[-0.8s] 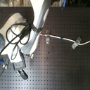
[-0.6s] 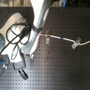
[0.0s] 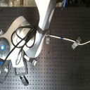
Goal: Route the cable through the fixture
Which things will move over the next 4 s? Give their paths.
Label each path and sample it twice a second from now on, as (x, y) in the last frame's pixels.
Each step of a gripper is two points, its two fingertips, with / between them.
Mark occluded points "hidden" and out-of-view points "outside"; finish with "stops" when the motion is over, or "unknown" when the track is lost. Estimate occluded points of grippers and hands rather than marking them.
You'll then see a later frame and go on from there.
robot gripper: (23, 47)/(25, 46) (23, 47)/(25, 47) (23, 46)/(25, 46) (24, 44)/(25, 45) (23, 42)/(25, 43) (23, 40)/(24, 41) (24, 37)/(25, 39) (24, 35)/(24, 37) (23, 34)/(23, 36)

